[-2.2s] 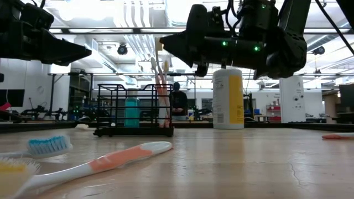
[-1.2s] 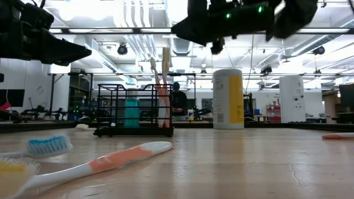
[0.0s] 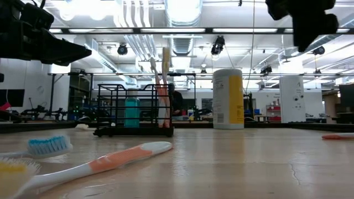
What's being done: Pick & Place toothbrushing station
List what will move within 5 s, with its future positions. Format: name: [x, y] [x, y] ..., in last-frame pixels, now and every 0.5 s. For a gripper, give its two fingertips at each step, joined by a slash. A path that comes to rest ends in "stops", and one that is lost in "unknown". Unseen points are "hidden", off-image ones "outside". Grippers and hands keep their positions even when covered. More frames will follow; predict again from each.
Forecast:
orange and white toothbrush: [352, 137] [352, 137] [352, 137] [352, 137] [351, 136] [334, 130] [284, 112] [223, 105] [197, 116] [195, 122] [197, 128]
robot's right gripper: [298, 46]/[302, 51] [339, 87]/[345, 88] [350, 121]/outside outside outside [318, 124]/[319, 125] [258, 102]/[260, 104] [218, 92]/[219, 94] [196, 112]/[197, 114] [203, 120]/[204, 122] [205, 123]/[207, 125]

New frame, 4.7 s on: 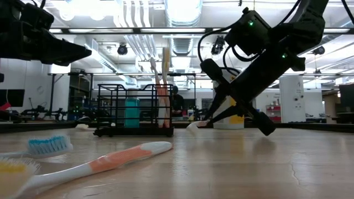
orange and white toothbrush: [197, 124] [197, 130] [197, 136] stops
robot's right gripper: [205, 122]/[206, 124] [205, 123]/[208, 127] [203, 114]/[209, 121] [202, 65]/[204, 68] [206, 83]/[203, 81] [205, 103]/[198, 98] [193, 128]/[185, 121] [199, 134]/[190, 127] [198, 132]/[192, 128] [193, 129]/[191, 127] [186, 118]/[179, 113]

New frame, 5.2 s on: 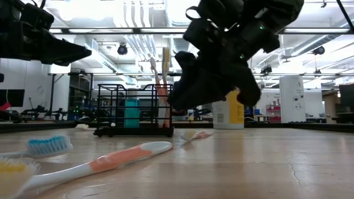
orange and white toothbrush: [196, 135] [196, 135] [196, 135] [196, 135] [196, 135] [196, 135] [198, 135] [210, 134] [213, 132] [209, 130] [213, 133]
robot's right gripper: [177, 108]/[170, 102] [168, 101]/[166, 99] [183, 104]/[179, 101] [192, 119]/[183, 112] [191, 132]/[181, 124] [191, 139]/[182, 131] [190, 139]/[185, 135] [188, 138]/[187, 136] [188, 137]/[187, 137] [181, 124]/[181, 124] [184, 130]/[184, 130]

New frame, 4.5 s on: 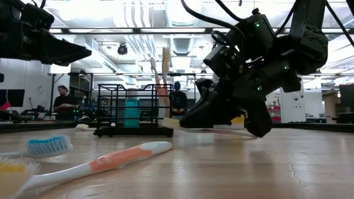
orange and white toothbrush: [209, 130] [213, 133] [216, 136] [215, 136] [215, 136] [215, 136] [214, 136] [213, 136] [213, 134] [213, 134] [207, 121]
robot's right gripper: [181, 124]/[181, 124] [184, 130]/[184, 130] [188, 135]/[188, 135] [184, 133]/[183, 132] [187, 126]/[181, 121] [182, 131]/[175, 126] [177, 136]/[171, 131] [176, 137]/[171, 134] [177, 138]/[177, 137] [177, 134]/[177, 134] [170, 114]/[170, 114]

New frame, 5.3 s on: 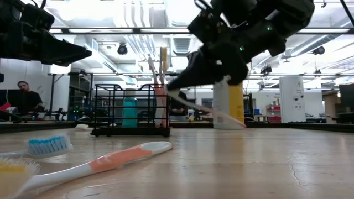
orange and white toothbrush: [205, 109] [199, 59] [184, 50] [168, 42] [164, 56] [160, 68] [161, 71] [159, 78] [159, 85] stops
robot's right gripper: [168, 88]/[168, 88] [179, 20]/[179, 20] [172, 13]/[172, 13] [166, 4]/[166, 4] [156, 15]/[156, 15] [158, 26]/[158, 26] [159, 28]/[159, 29] [155, 37]/[155, 37] [154, 45]/[154, 45] [155, 54]/[155, 54] [158, 45]/[158, 46]

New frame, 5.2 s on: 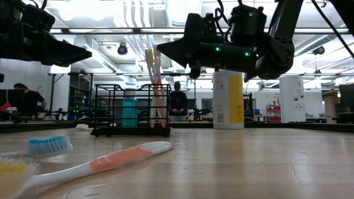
robot's right gripper: [158, 48]/[158, 48] [157, 54]/[158, 56] [157, 49]/[159, 52] [159, 41]/[161, 43] [170, 7]/[171, 9] [187, 9]/[188, 11] [213, 24]/[213, 26] [208, 21]/[207, 23] [217, 3]/[208, 9] [215, 23]/[207, 27] [247, 56]/[224, 58]

